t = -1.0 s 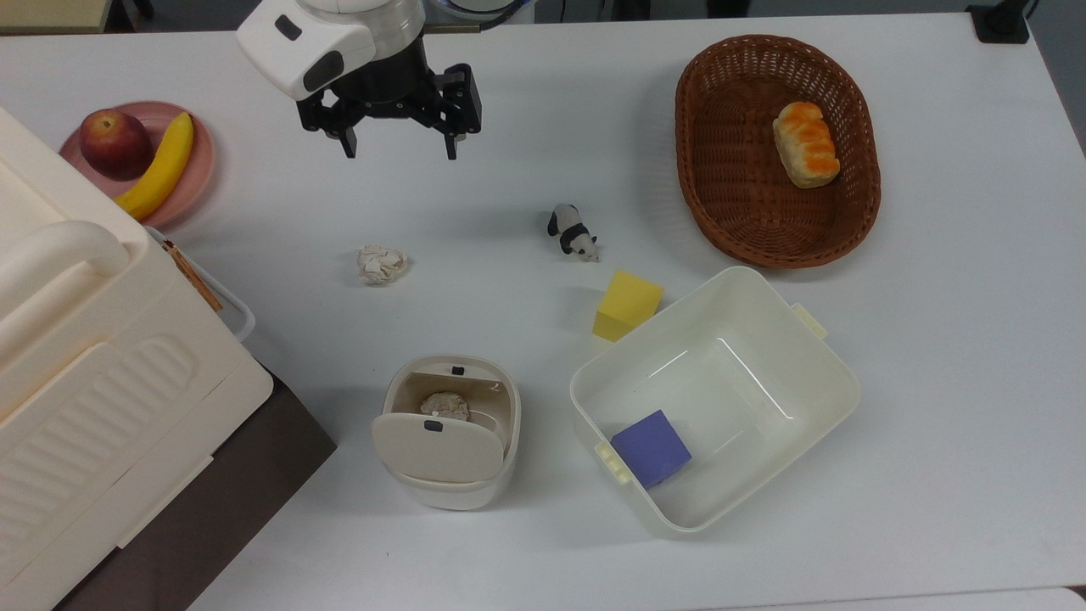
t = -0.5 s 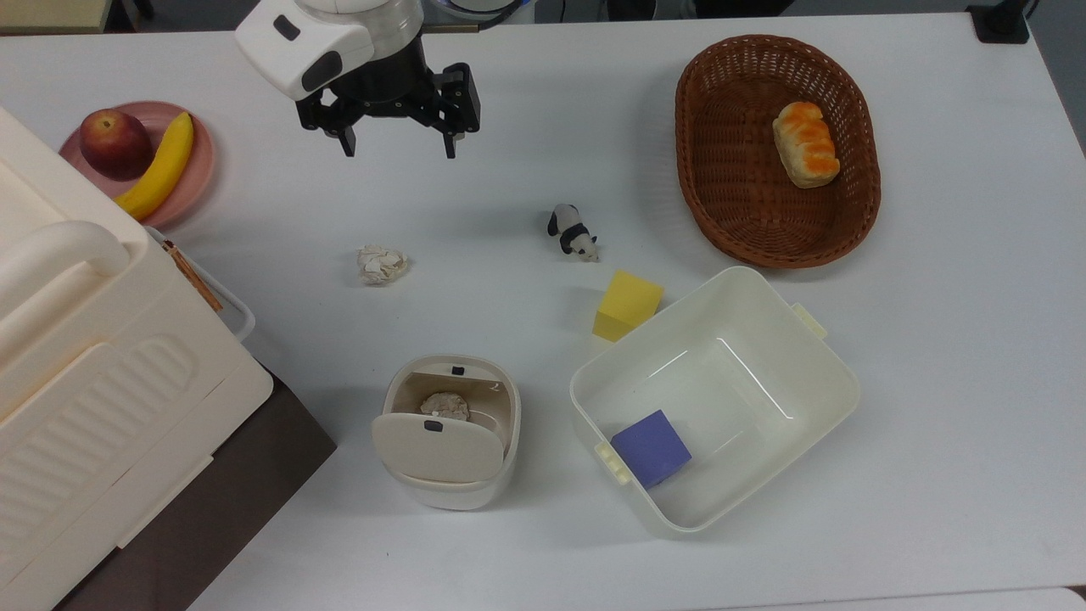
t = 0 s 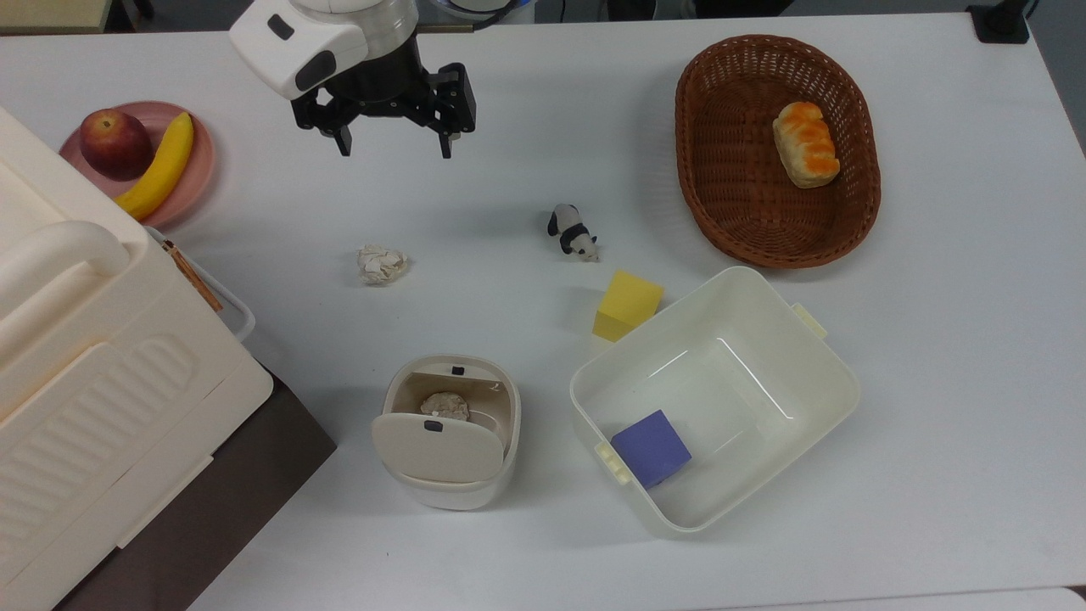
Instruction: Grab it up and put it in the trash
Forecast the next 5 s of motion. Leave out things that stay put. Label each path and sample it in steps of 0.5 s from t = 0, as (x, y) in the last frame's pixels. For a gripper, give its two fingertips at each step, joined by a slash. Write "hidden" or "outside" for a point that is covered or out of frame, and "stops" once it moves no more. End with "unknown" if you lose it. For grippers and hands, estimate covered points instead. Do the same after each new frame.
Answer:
crumpled white paper ball: (382, 265) (382, 265) (382, 265) (382, 265) (382, 265) (382, 266) (381, 274) (393, 321) (434, 353) (482, 431) (482, 428)
gripper: (350, 148)/(441, 150) (349, 148)/(440, 150) (361, 160)/(449, 160) (355, 202)/(437, 199) (339, 249)/(414, 246) (357, 270)/(415, 264) (371, 275)/(385, 273) (387, 321)/(398, 321) (424, 358)/(445, 359) (398, 350)/(491, 357) (395, 266)/(485, 276)

